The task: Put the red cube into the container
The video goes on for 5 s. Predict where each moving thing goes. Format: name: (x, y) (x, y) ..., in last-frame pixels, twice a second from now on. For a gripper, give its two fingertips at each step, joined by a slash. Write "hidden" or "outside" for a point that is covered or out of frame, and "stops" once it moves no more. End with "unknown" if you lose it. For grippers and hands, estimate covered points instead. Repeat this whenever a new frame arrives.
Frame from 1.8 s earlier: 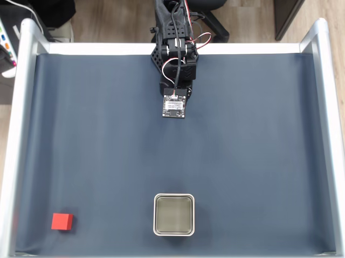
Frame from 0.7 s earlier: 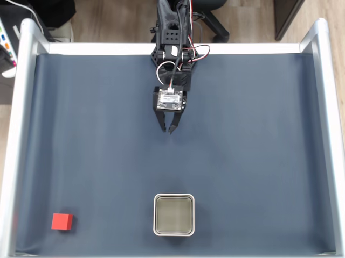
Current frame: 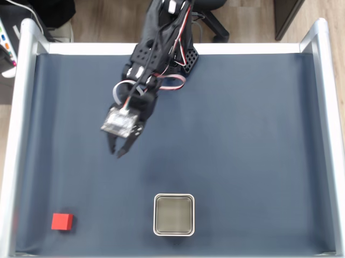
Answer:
red cube: (62, 221) (62, 221) (62, 221) (62, 221) (62, 221) (62, 221) (62, 221) (62, 221) (60, 220) (72, 216) (83, 212)
gripper: (116, 155)/(116, 155) (80, 173)/(91, 178) (58, 190)/(79, 202) (44, 205)/(69, 221) (45, 213)/(70, 228) (45, 217)/(70, 233) (47, 224)/(69, 238) (47, 223)/(69, 235) (50, 222)/(62, 228) (52, 221)/(61, 226) (62, 215)/(71, 220)

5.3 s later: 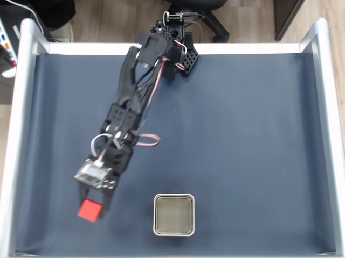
red cube: (90, 210) (153, 210) (169, 206) (172, 210) (177, 213) (177, 215) (177, 217) (178, 217) stops
gripper: (83, 214)/(93, 218) (143, 215)/(155, 217) (162, 212)/(174, 212) (166, 216)/(178, 216) (171, 219)/(182, 218) (170, 221)/(181, 221) (164, 222)/(182, 223) (163, 222)/(180, 223) (164, 196)/(164, 196) (170, 147)/(170, 147) (170, 128)/(170, 128)

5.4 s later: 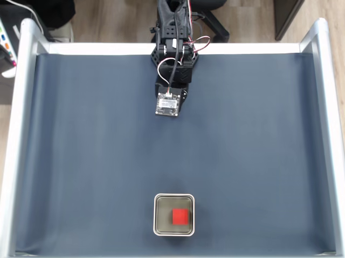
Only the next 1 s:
gripper: (170, 115)/(170, 115) (170, 108)/(171, 108) (170, 108)/(171, 108)

